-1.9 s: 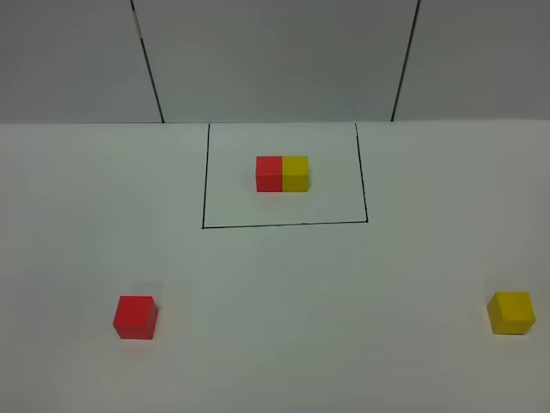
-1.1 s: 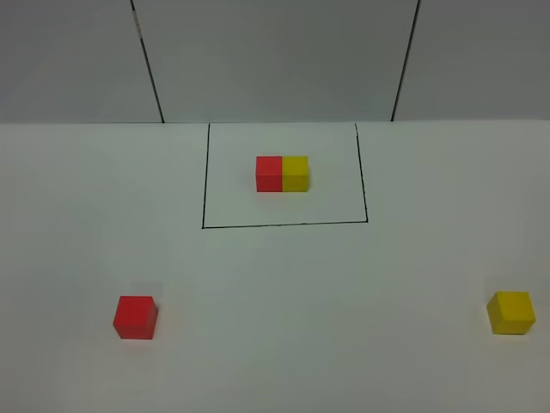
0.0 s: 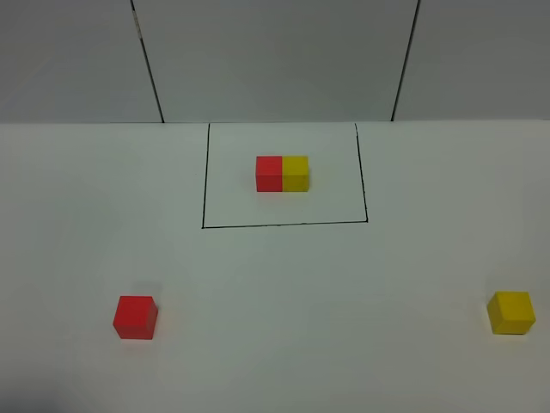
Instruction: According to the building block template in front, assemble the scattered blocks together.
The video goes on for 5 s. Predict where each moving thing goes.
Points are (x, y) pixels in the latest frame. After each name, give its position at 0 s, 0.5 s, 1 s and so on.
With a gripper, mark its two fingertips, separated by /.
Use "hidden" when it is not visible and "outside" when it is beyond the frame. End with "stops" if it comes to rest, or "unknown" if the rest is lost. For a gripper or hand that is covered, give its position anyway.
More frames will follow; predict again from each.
red cube: (136, 318) (136, 318) (136, 318) (136, 318) (136, 318) (136, 318) (136, 318) (137, 318) (139, 319) (155, 279) (197, 238)
left gripper: outside outside (13, 284)/(96, 283) (74, 288)/(141, 293) (96, 296)/(159, 303) (105, 301)/(167, 308) (106, 305)/(168, 312) (110, 310)/(165, 317) (116, 317)/(160, 324) (138, 273)/(172, 290) (189, 226)/(208, 254)

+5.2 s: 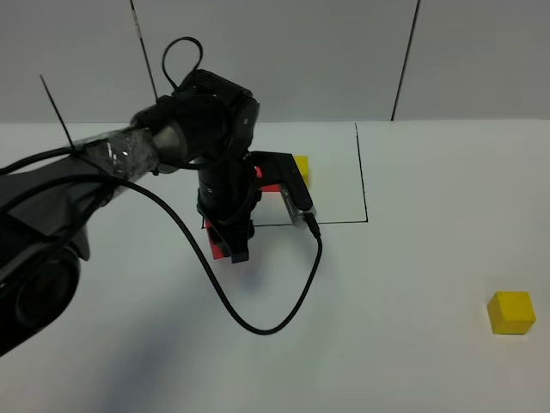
red cube: (223, 237) (253, 248) (260, 254) stops
left gripper: (219, 225)/(230, 256) (253, 236)/(254, 268) (261, 242)/(260, 273) (257, 245)/(256, 277) (257, 243)/(258, 276) (253, 218)/(266, 259) (229, 157)/(263, 193) (48, 104)/(103, 123) outside outside outside

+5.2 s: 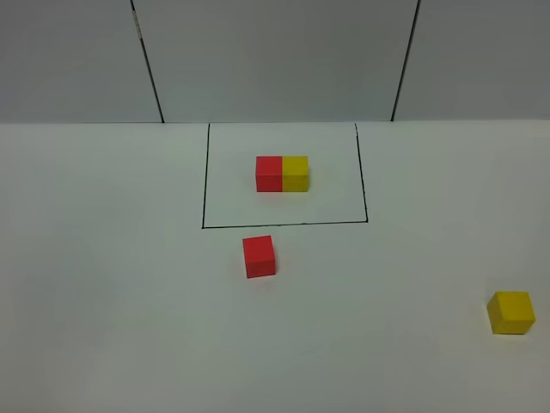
right gripper: outside outside outside outside outside outside outside outside (492, 314)/(548, 318) (465, 317)/(545, 317) (487, 332)/(537, 329)

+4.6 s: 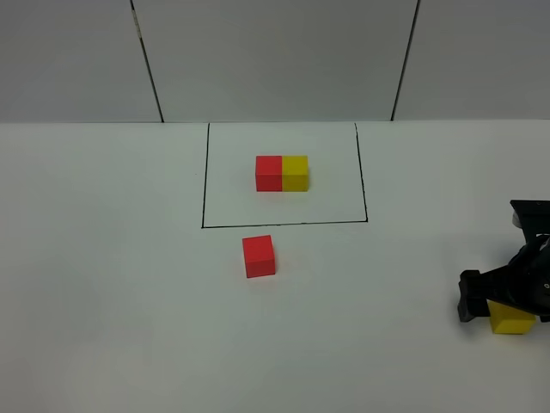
yellow cube: (511, 312) (512, 314) (455, 258) (379, 241) (326, 244) (307, 251) (299, 251) (293, 251) (291, 252) stops
right gripper: (463, 321)/(543, 321) (496, 336)/(534, 333) (449, 270)/(471, 247) (385, 257)/(388, 230) (338, 261)/(331, 233) (319, 268)/(312, 240) (310, 268)/(304, 239) (304, 269)/(298, 240) (302, 270)/(296, 241) (299, 273)/(294, 242) (298, 274)/(294, 242)

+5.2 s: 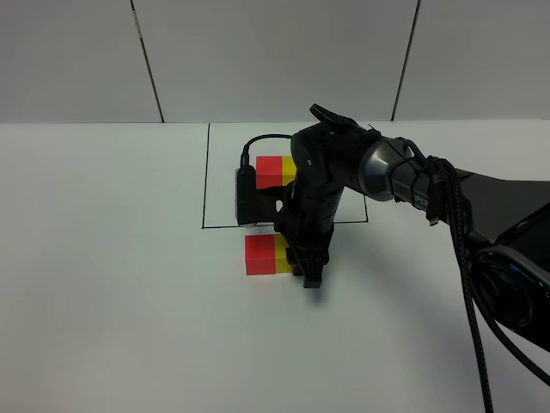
right gripper: (297, 274)/(294, 243) (294, 285)/(295, 232) (327, 203)/(359, 169) (452, 176)/(485, 153) outside outside outside outside outside outside outside

